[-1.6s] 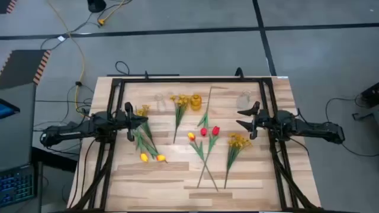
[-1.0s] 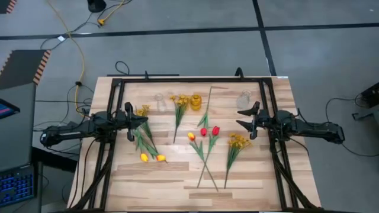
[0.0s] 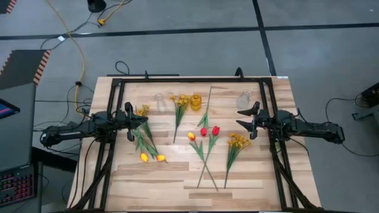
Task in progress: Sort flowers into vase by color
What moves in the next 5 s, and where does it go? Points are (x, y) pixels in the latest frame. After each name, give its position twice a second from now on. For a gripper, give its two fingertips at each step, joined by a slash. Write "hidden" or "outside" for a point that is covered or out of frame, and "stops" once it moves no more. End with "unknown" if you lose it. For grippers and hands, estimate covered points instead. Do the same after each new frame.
bunch of small yellow flowers: (235, 153) (235, 153) (235, 153) (235, 153) (235, 153) (235, 153) (235, 153) (235, 153) (235, 153) (236, 154) (230, 144)
robot's right gripper: (236, 121)/(237, 113) (237, 118)/(238, 111) (238, 116)/(238, 111) (251, 112)/(247, 106) (237, 123)/(236, 121) (229, 147)/(235, 147) (231, 159)/(239, 160) (228, 155)/(236, 157) (227, 154)/(236, 157) (231, 155)/(234, 156) (227, 145)/(227, 146)

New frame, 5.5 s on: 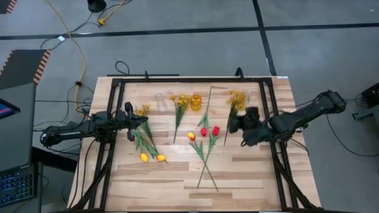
bunch of small yellow flowers: (234, 111) (256, 86) (259, 82) (261, 79) (258, 80) (252, 81) (250, 82) (246, 84) stops
robot's right gripper: (231, 113)/(231, 113) (253, 84)/(254, 84) (260, 76)/(261, 76) (258, 75)/(259, 75) (255, 75)/(256, 76) (249, 78)/(251, 78) (247, 80)/(249, 80) (242, 83)/(248, 82) (238, 86)/(247, 84) (238, 89)/(246, 87) (243, 89)/(252, 87)

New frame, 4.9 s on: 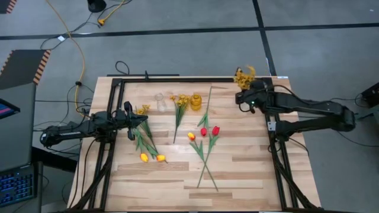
robot's left gripper: (148, 118)/(148, 118) (148, 118)/(148, 118) (148, 118)/(148, 118) (147, 114)/(147, 115) (143, 110)/(144, 116) (141, 109)/(142, 115) (141, 115)/(146, 118) (144, 126)/(151, 127) (143, 128)/(150, 128) (143, 127)/(151, 128) (147, 126)/(150, 126)
robot's right gripper: (243, 88)/(251, 86) (247, 94)/(255, 92) (241, 108)/(247, 105) (230, 117)/(235, 113) (224, 124)/(228, 119) (220, 127)/(224, 122) (217, 129)/(222, 124) (213, 130)/(217, 124) stops

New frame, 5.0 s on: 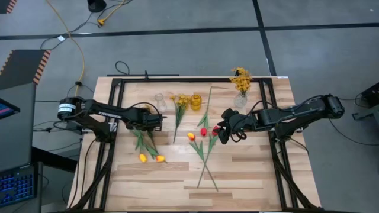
bunch of small yellow flowers: (146, 124) (149, 125) (149, 120) (151, 110) (160, 105) (178, 111) (196, 116) (207, 121) (207, 122) (217, 117) (238, 100)
robot's left gripper: (147, 126)/(150, 126) (149, 127)/(149, 127) (150, 122)/(151, 122) (151, 112)/(152, 112) (164, 106)/(164, 106) (180, 113)/(180, 114) (197, 120)/(197, 121) (209, 127)/(209, 127) (209, 125)/(209, 130) (199, 121)/(199, 129) (183, 111)/(184, 119)
robot's right gripper: (213, 130)/(218, 125) (213, 130)/(218, 125) (213, 130)/(218, 125) (213, 130)/(217, 125) (207, 128)/(211, 122) (202, 123)/(204, 115) (202, 124)/(204, 116) (202, 131)/(203, 122) (202, 127)/(203, 123) (211, 120)/(211, 119) (234, 95)/(234, 94)

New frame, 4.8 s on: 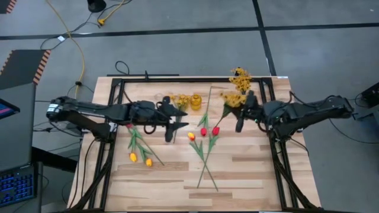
bunch of small yellow flowers: (230, 106) (250, 91) (252, 89) (250, 88) (249, 86) stops
robot's right gripper: (225, 105)/(225, 104) (244, 85)/(245, 84) (250, 82)/(251, 81) (251, 81)/(252, 81) (248, 83)/(249, 82) (244, 85)/(245, 84) (243, 85)/(246, 83) (241, 86)/(247, 82) (240, 86)/(250, 81) (241, 83)/(251, 78) (248, 81)/(258, 76)

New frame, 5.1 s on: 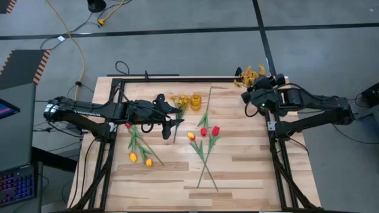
yellow-orange tulip: (134, 138) (134, 138) (134, 138) (134, 138) (134, 138) (134, 138) (134, 138) (134, 138) (133, 137) (138, 141) (146, 144)
robot's left gripper: (182, 111)/(184, 119) (179, 111)/(181, 119) (155, 117)/(158, 123) (144, 125)/(147, 132) (137, 128)/(140, 135) (135, 121)/(139, 126) (134, 118)/(139, 122) (134, 119)/(137, 122) (141, 122)/(141, 122) (153, 126)/(153, 126) (162, 129)/(162, 129)
robot's right gripper: (249, 80)/(259, 75) (250, 77)/(260, 71) (241, 88)/(248, 81) (233, 102)/(238, 93) (228, 109)/(233, 100) (227, 109)/(233, 100) (227, 109)/(233, 100) (227, 109)/(233, 100) (227, 109)/(233, 100) (227, 112)/(231, 102) (210, 126)/(212, 114)

